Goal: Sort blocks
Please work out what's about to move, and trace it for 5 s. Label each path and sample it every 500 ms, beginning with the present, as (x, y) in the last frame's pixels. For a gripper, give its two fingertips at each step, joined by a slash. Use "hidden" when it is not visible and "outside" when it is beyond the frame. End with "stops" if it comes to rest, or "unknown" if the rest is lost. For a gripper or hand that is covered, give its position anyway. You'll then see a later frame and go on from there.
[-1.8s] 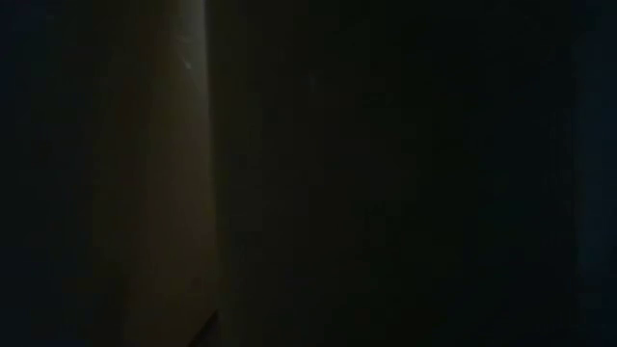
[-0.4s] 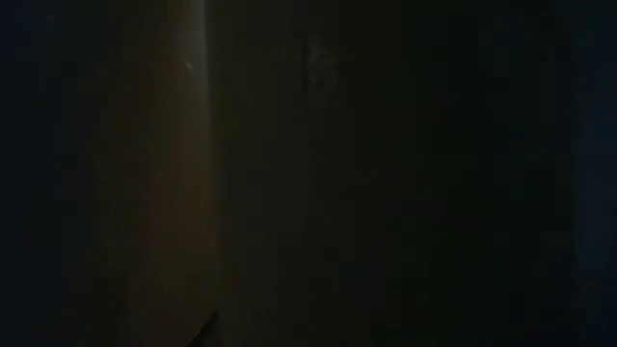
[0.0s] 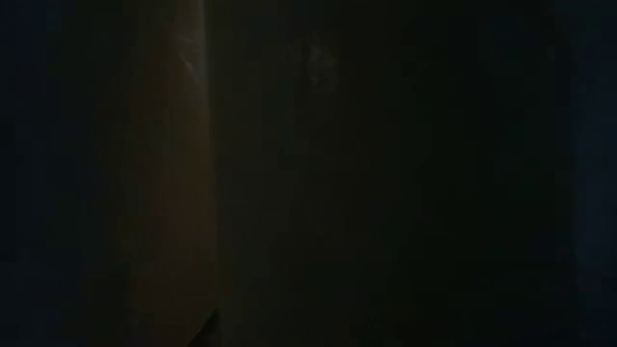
white storage bin with label: (130, 178) (130, 178) (130, 178) (130, 178) (122, 180) (114, 182) (107, 186) stops
plain white storage bin: (415, 173) (415, 173) (415, 173) (423, 173) stops
red studded block: hidden hidden hidden hidden hidden hidden (135, 106) (124, 81) (124, 74) (133, 67) (133, 72)
left gripper: outside outside outside outside outside (94, 120)/(123, 118) (104, 107)/(135, 103) (100, 72)/(133, 67) (99, 65)/(132, 59) (106, 56)/(142, 49) (105, 61)/(143, 57)
right gripper: outside outside outside outside outside outside outside outside (183, 69)/(190, 77) (164, 31)/(173, 45) (149, 43)/(161, 58)

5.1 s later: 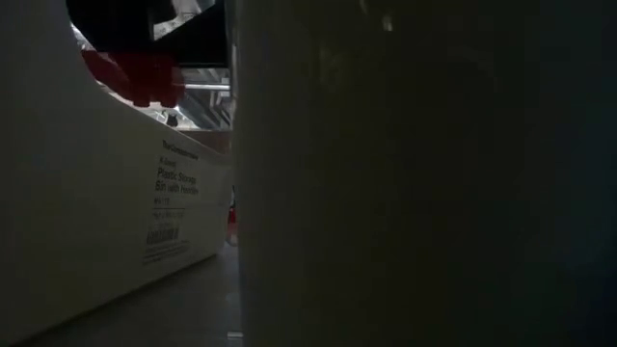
left gripper: (104, 63)/(143, 60) (111, 29)/(141, 35) outside (58, 62)/(80, 56) (78, 96)/(111, 95) (82, 96)/(116, 94) (84, 96)/(119, 93) (85, 95)/(121, 93) (87, 95)/(122, 92) (99, 92)/(131, 88) (110, 87)/(135, 85)
right gripper: (147, 48)/(159, 64) (167, 82)/(173, 89) outside outside outside outside outside outside outside outside outside

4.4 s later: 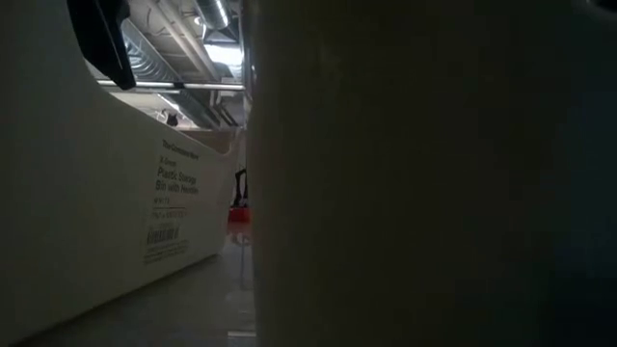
left gripper: (96, 93)/(130, 89) (108, 88)/(134, 86) (120, 84)/(138, 82) (135, 82)/(147, 82) (161, 91)/(171, 91) (170, 95)/(180, 93) stops

